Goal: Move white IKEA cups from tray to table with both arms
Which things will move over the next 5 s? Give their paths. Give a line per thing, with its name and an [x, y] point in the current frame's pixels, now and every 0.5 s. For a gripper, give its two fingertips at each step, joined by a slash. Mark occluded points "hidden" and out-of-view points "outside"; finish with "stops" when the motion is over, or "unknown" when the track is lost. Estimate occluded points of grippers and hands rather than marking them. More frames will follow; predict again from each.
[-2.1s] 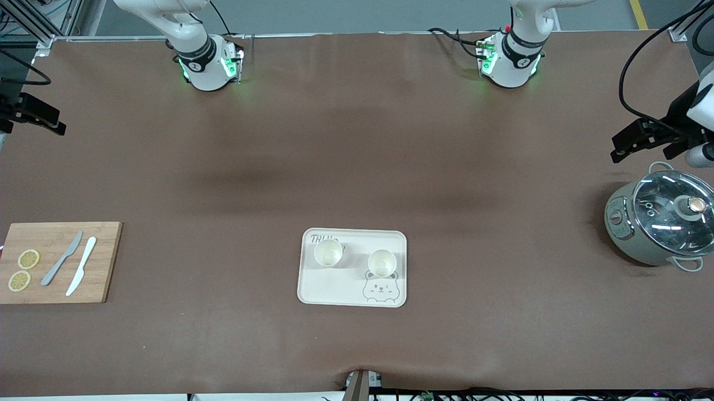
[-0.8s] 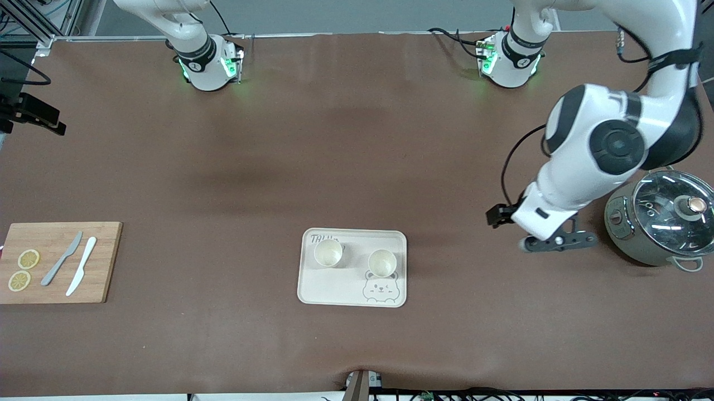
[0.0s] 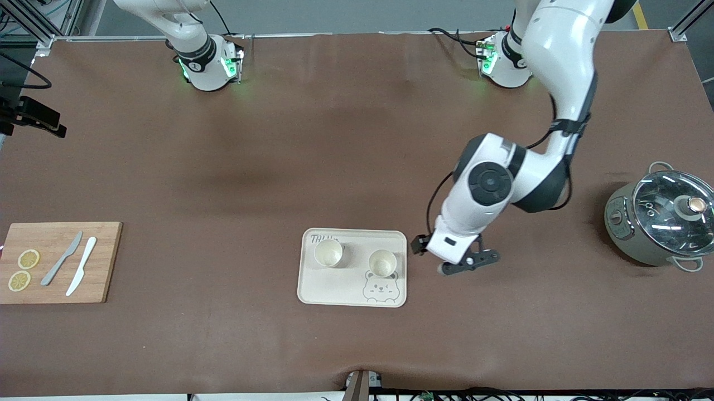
white cup: [382, 264] [382, 264] [383, 255] [424, 264] [465, 273] [514, 256] [551, 237] [536, 225] [515, 220] stops
white cup: [328, 253] [328, 253] [328, 253] [328, 253] [328, 253] [328, 253] [328, 253] [328, 253] [331, 251] [301, 248] [253, 245]
robot's left gripper: [419, 252]/[451, 244] [391, 260]/[416, 252] [388, 251]/[396, 249] [408, 257]/[409, 257] [467, 265]/[469, 264] [526, 249]/[527, 248] [561, 228]/[562, 227] [549, 217]/[550, 217] [519, 212]/[520, 212] [517, 224]/[530, 217] [542, 240]/[568, 224]
robot's right gripper: [15, 132]/[64, 133] [17, 142]/[66, 145] [33, 167]/[78, 170] [99, 202]/[135, 204] [178, 224]/[210, 234] [246, 232]/[276, 245] [283, 242]/[310, 254] [301, 244]/[320, 254] [318, 244]/[327, 249] [323, 248]/[324, 249] [266, 246]/[267, 246]

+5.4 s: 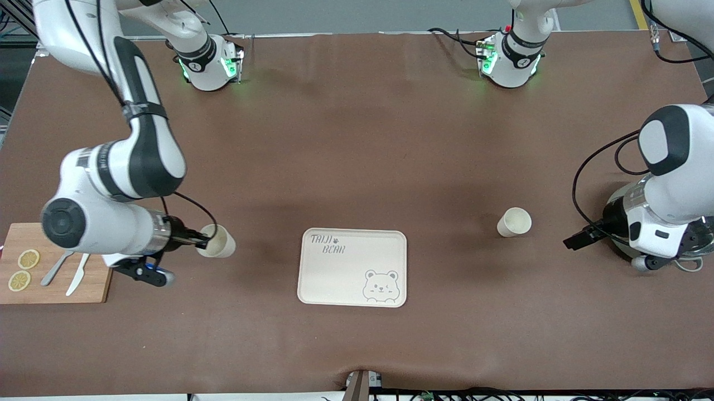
white cup: [216, 242] [176, 227] [161, 215] [167, 209] [161, 209] stops
robot's left gripper: [569, 245]/[597, 228] [601, 229]/[633, 212] [630, 202]/[669, 187] [659, 157]/[705, 144] [646, 134]/[695, 125] [643, 134]/[691, 125] [643, 134]/[691, 125] [644, 138]/[692, 129] [641, 145]/[689, 136] stops
robot's right gripper: [202, 237]/[203, 237] [160, 225]/[161, 225] [145, 213]/[146, 213] [154, 208]/[155, 208] [143, 206]/[150, 206] [106, 212]/[135, 214] [64, 215]/[101, 216] [43, 180]/[84, 181] [29, 139]/[75, 141] stops

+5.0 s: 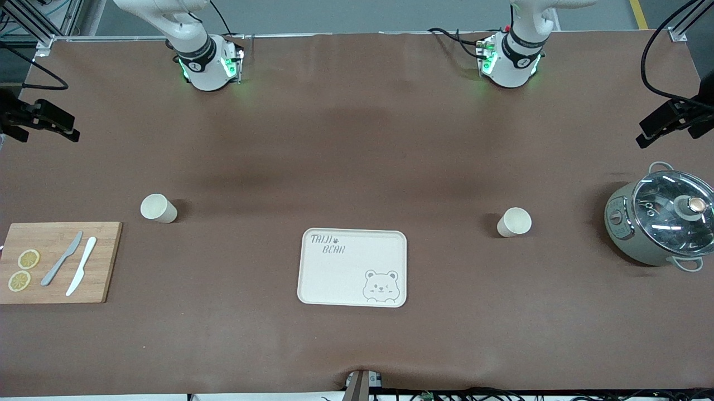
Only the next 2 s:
robot's left gripper: [641, 144]/[689, 136] [637, 143]/[684, 134] [588, 138]/[635, 134] [580, 138]/[626, 134] [587, 131]/[634, 130]

